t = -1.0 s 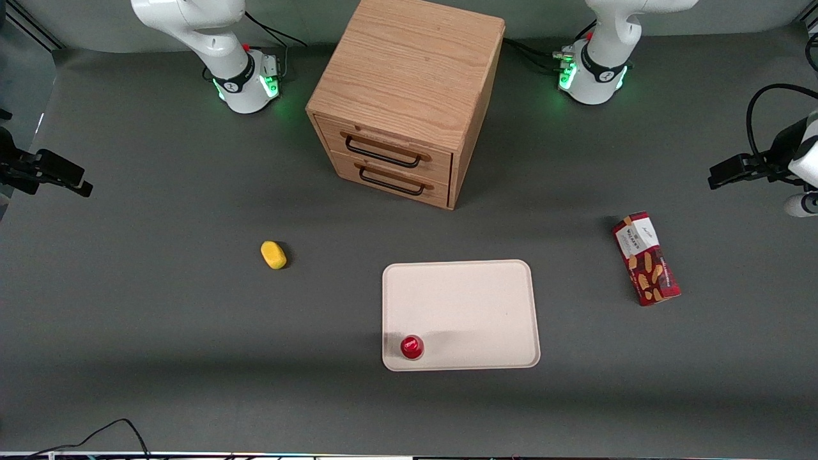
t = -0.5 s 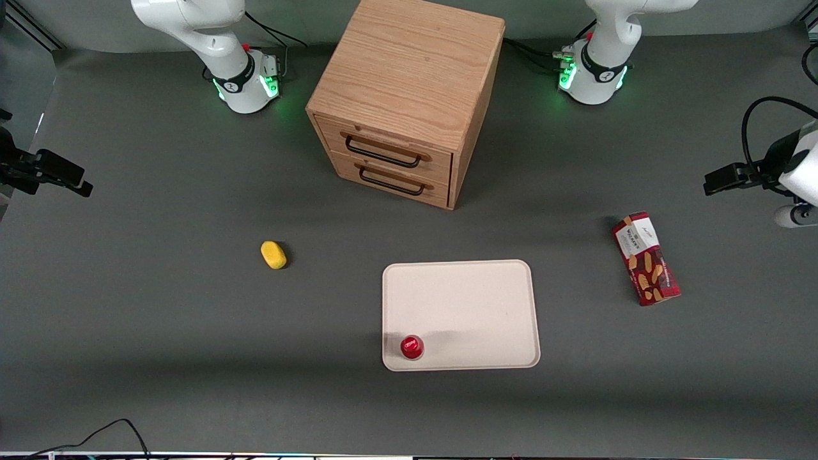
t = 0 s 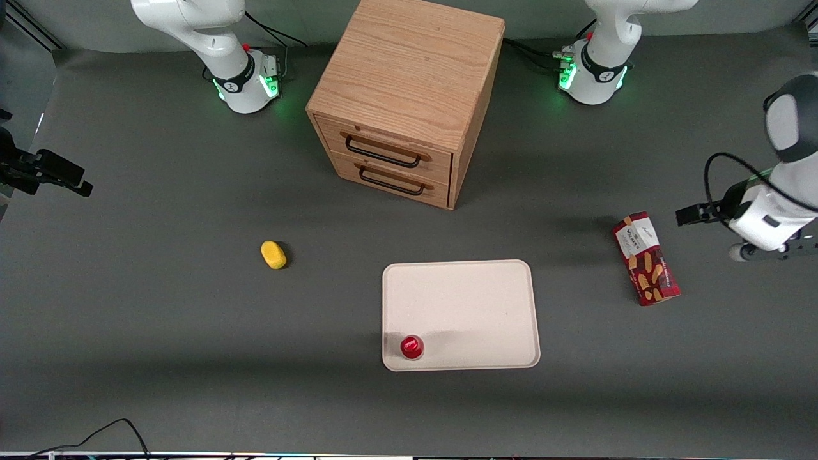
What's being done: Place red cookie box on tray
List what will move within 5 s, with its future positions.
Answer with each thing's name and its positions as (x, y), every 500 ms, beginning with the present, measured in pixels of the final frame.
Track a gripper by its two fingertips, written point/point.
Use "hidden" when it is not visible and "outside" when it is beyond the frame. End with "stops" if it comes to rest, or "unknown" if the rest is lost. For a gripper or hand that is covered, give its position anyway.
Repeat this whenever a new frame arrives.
red cookie box: (647, 259) (647, 259) (647, 259) (648, 259) (654, 249) (670, 222) (622, 240) (526, 296) (509, 312) stops
gripper: (679, 223)/(724, 217) (649, 246)/(687, 241) (635, 260)/(671, 255) (639, 264)/(657, 261) (643, 260)/(646, 259) (661, 226)/(665, 226) (628, 245)/(632, 244) (522, 312)/(524, 310) (509, 317)/(512, 316) (502, 316)/(509, 312) (510, 309)/(542, 290)

